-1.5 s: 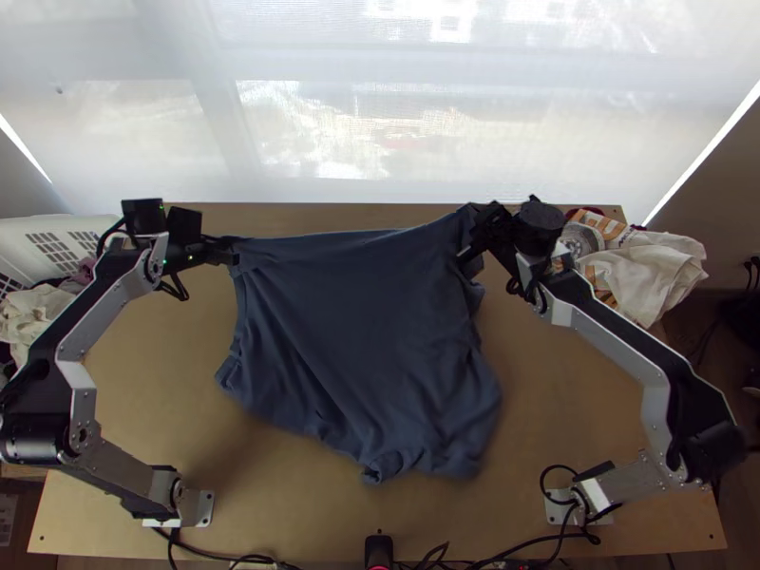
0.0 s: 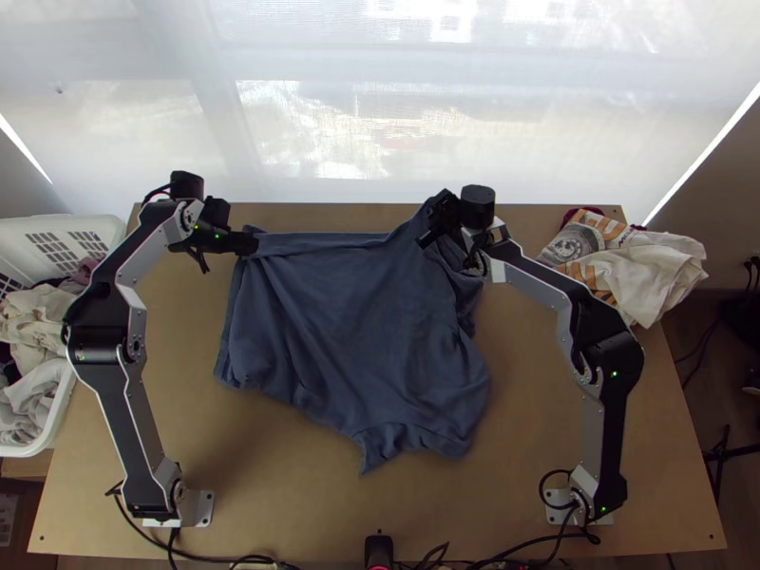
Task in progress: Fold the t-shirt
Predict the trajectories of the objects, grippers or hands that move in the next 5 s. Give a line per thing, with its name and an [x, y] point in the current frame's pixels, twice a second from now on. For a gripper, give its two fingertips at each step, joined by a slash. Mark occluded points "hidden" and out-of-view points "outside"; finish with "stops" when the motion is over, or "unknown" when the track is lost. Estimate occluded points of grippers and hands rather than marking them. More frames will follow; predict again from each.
blue t-shirt: [357, 330] [357, 330] [357, 329] [355, 321] [352, 313] [349, 305] [348, 301] [347, 300] [349, 308] [352, 317] [353, 325]
robot's left gripper: [239, 248]/[257, 250] [253, 253]/[258, 254] [249, 231]/[249, 231] [227, 208]/[227, 208] [213, 194]/[213, 194] [206, 187]/[206, 187] [212, 189]/[212, 189] [208, 177]/[208, 177] [210, 200]/[210, 200] [214, 222]/[214, 222] [217, 242]/[217, 242]
robot's right gripper: [428, 196]/[428, 196] [428, 197]/[428, 197] [429, 190]/[429, 190] [434, 203]/[434, 203] [438, 198]/[438, 198] [444, 168]/[444, 168] [435, 171]/[435, 171] [439, 166]/[439, 166] [438, 190]/[438, 190] [443, 214]/[443, 214] [446, 242]/[446, 242]

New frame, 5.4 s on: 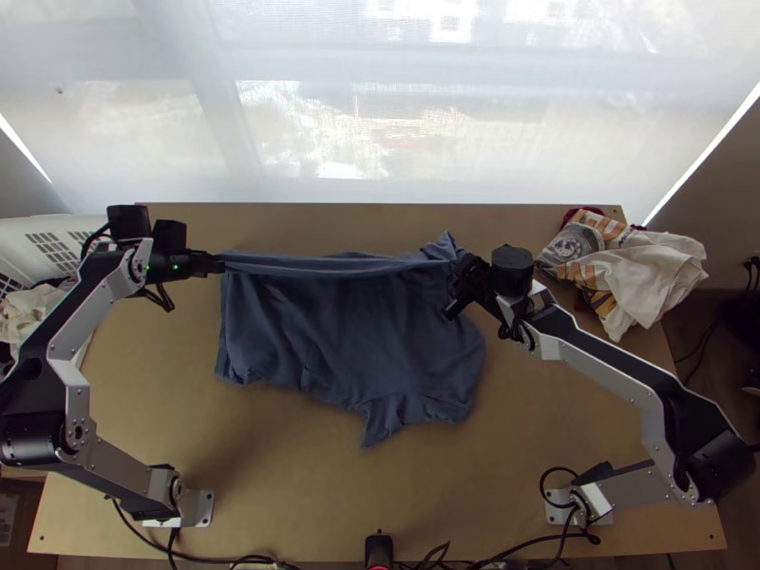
robot's left gripper: [218, 260]/[218, 260] [221, 282]/[221, 282] [225, 299]/[225, 299] [228, 313]/[228, 313] [220, 324]/[241, 328] [207, 354]/[228, 359] [209, 367]/[226, 370] [215, 370]/[225, 372] [222, 371]/[222, 371] [218, 344]/[218, 344] [198, 317]/[198, 317]
robot's right gripper: [448, 260]/[448, 260] [444, 289]/[444, 289] [445, 304]/[445, 304] [446, 311]/[446, 311] [439, 310]/[465, 282] [448, 294]/[481, 263] [454, 295]/[489, 263] [450, 299]/[484, 265] [438, 311]/[470, 275] [422, 377]/[441, 334] [387, 457]/[392, 406]

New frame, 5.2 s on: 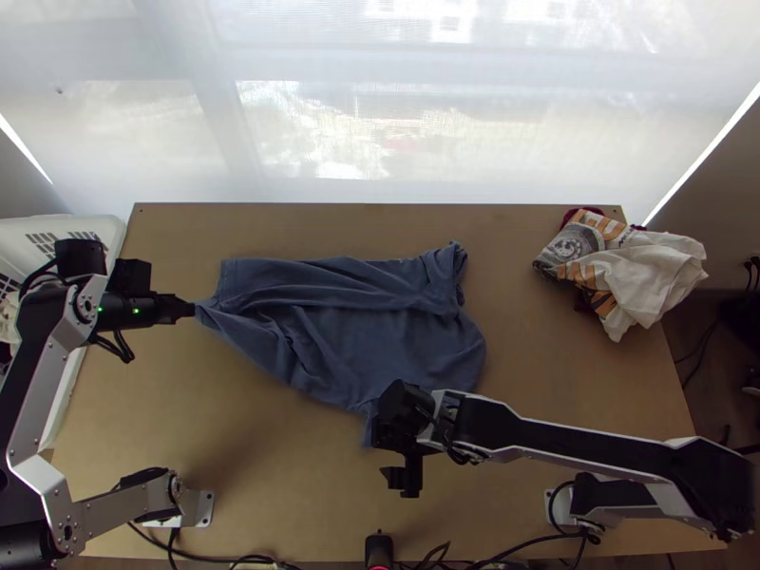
blue t-shirt: [360, 330] [360, 330] [360, 330] [359, 327] [358, 320] [358, 310] stops
robot's left gripper: [192, 309]/[192, 309] [190, 300]/[190, 300] [191, 296]/[191, 296] [190, 299]/[190, 299] [189, 308]/[189, 308] [190, 303]/[190, 303] [209, 266]/[209, 266] [222, 275]/[241, 275] [228, 311]/[249, 311] [239, 317]/[252, 318] [242, 316]/[242, 316]
robot's right gripper: [378, 473]/[380, 423] [365, 464]/[368, 428] [366, 441]/[369, 424] [377, 411]/[377, 410] [399, 357]/[399, 357] [405, 317]/[405, 316] [426, 278]/[426, 278] [429, 275]/[430, 274] [426, 276]/[426, 275] [428, 277]/[428, 277] [432, 281]/[433, 281]

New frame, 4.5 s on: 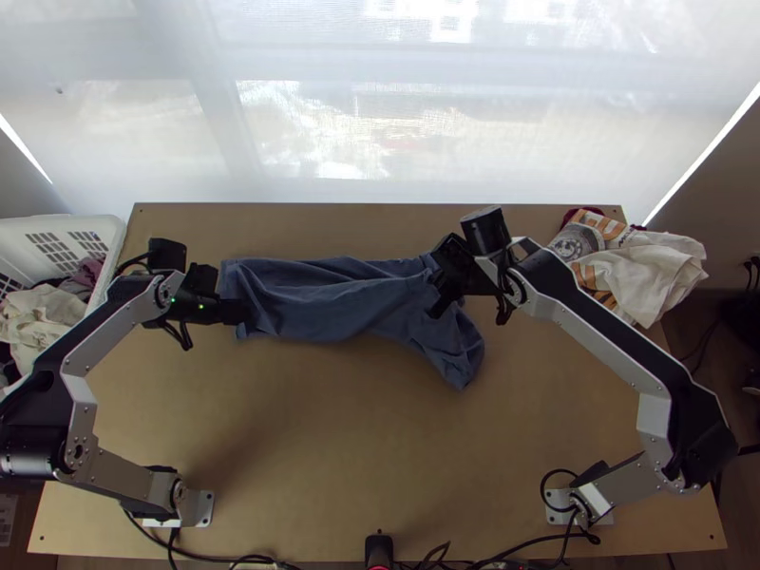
blue t-shirt: [361, 305] [359, 307] [356, 308] [351, 317] [348, 326] stops
robot's left gripper: [239, 317]/[252, 318] [242, 316]/[242, 316] [219, 323]/[219, 323] [196, 350]/[196, 350] [183, 366]/[202, 369] [194, 346]/[217, 348] [217, 340]/[234, 341] [228, 342]/[228, 342] [221, 346]/[221, 346] [212, 369]/[212, 369] [205, 369]/[205, 369]
robot's right gripper: [428, 277]/[428, 277] [432, 281]/[433, 281] [429, 308]/[429, 307] [434, 370]/[434, 369] [441, 392]/[441, 392] [439, 393]/[440, 393] [437, 389]/[437, 389] [435, 384]/[435, 384] [435, 379]/[435, 379] [435, 367]/[435, 366] [442, 348]/[442, 348]

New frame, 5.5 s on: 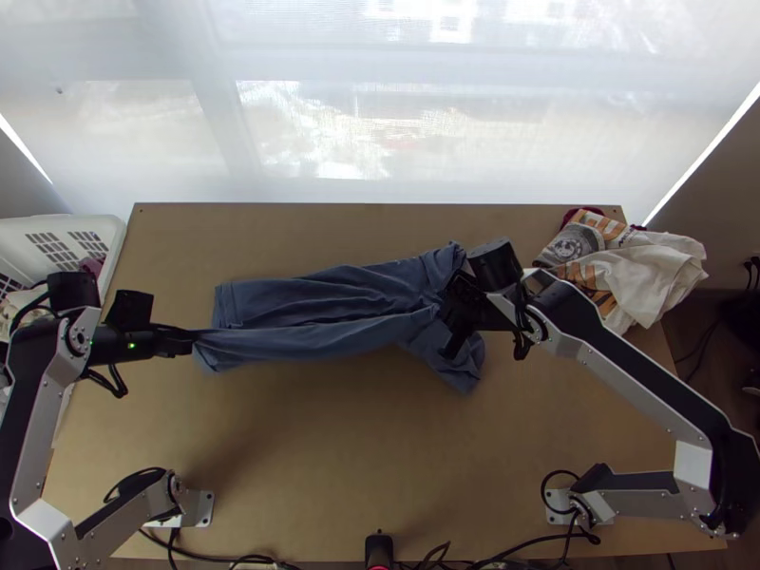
blue t-shirt: [354, 316] [353, 313] [353, 309] [353, 305] stops
robot's left gripper: [198, 338]/[198, 338] [192, 297]/[192, 297] [202, 283]/[202, 283] [209, 278]/[209, 278] [218, 276]/[218, 276] [212, 281]/[233, 282] [206, 295]/[234, 296] [211, 298]/[240, 300] [218, 302]/[246, 304] [244, 308]/[248, 309] [245, 288]/[246, 288]
robot's right gripper: [435, 313]/[435, 312] [435, 280]/[435, 279] [427, 253]/[428, 252] [425, 243]/[425, 243] [424, 243]/[425, 243] [417, 255]/[430, 239] [392, 258]/[415, 230] [385, 297]/[405, 267] [385, 306]/[405, 276] [385, 313]/[404, 285] [388, 323]/[407, 295]

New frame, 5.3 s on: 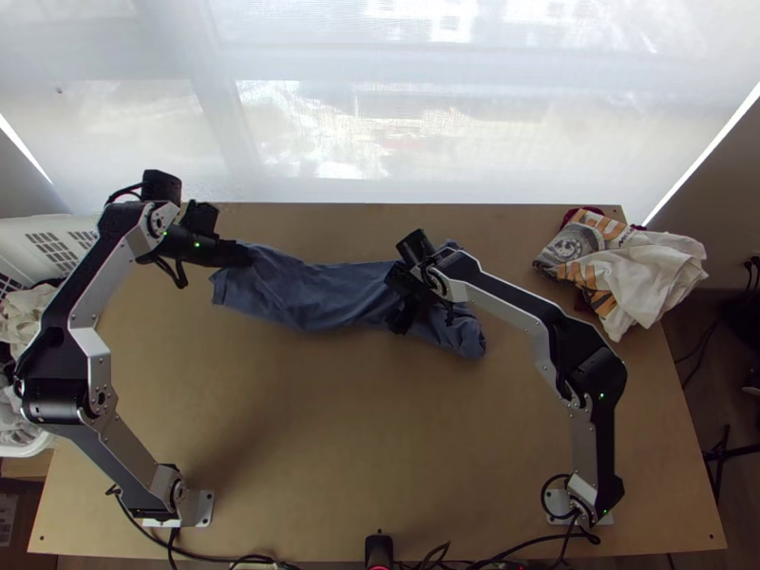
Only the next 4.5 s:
blue t-shirt: [355, 297] [369, 293] [388, 292] [407, 293] [414, 295] stops
robot's left gripper: [251, 265]/[252, 265] [282, 247]/[283, 247] [335, 247]/[335, 247] [390, 251]/[390, 251] [424, 266]/[425, 266] [390, 260]/[414, 270] [319, 275]/[344, 281] [309, 289]/[335, 296] [318, 290]/[345, 300] [304, 289]/[332, 299]
robot's right gripper: [389, 325]/[407, 298] [388, 310]/[408, 281] [424, 276]/[451, 245] [451, 288]/[480, 258] [461, 293]/[491, 264] [458, 295]/[487, 264] [386, 288]/[407, 255] [391, 289]/[412, 261] [445, 296]/[470, 271] [459, 310]/[488, 285]

